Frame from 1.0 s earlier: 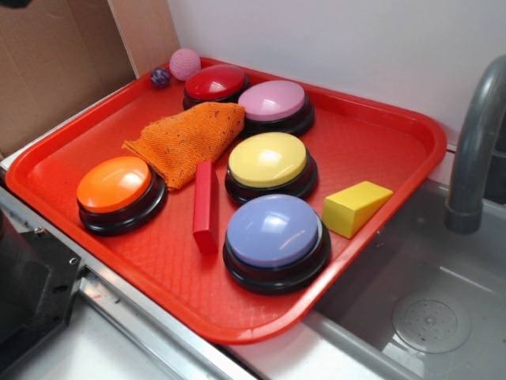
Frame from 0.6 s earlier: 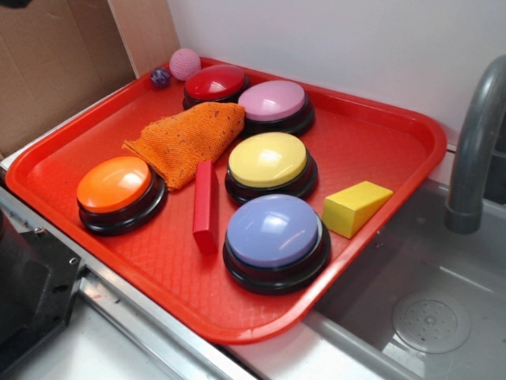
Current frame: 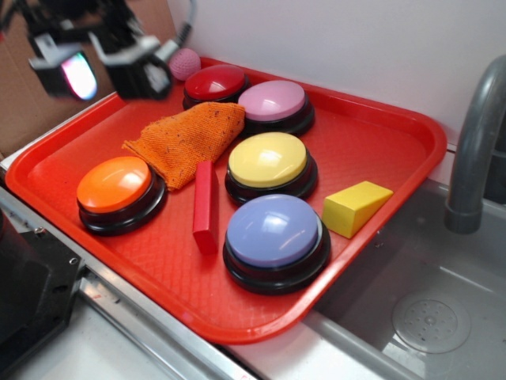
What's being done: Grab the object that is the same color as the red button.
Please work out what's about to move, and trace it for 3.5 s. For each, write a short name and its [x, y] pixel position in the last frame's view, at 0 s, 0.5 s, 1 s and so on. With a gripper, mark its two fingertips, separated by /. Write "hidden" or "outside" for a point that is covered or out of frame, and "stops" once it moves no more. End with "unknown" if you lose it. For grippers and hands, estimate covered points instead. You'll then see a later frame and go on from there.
red rectangular block: [206, 207] [206, 207] [206, 207] [200, 211] [196, 214] [195, 209] [189, 192] [183, 176]
robot's right gripper: [90, 98]/[147, 96] [142, 186]/[206, 169] [156, 222]/[219, 197] [160, 239]/[220, 207] [163, 238]/[220, 203] [176, 240]/[234, 211] [196, 232]/[230, 215] [187, 208]/[220, 199]

